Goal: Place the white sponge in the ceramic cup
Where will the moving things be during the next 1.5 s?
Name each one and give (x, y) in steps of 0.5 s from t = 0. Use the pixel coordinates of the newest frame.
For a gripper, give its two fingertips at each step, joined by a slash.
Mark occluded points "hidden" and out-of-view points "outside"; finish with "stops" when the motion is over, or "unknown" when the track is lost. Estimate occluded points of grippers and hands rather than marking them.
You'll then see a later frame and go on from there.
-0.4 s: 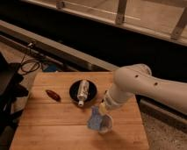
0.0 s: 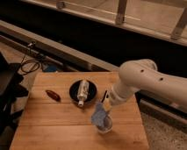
blue-grey cloth sponge: (99, 116) (104, 116) (104, 118) (105, 120)
robot's right gripper: (108, 108)/(109, 107) (110, 111)/(115, 108) (107, 113)/(121, 107) (110, 111)/(116, 109)

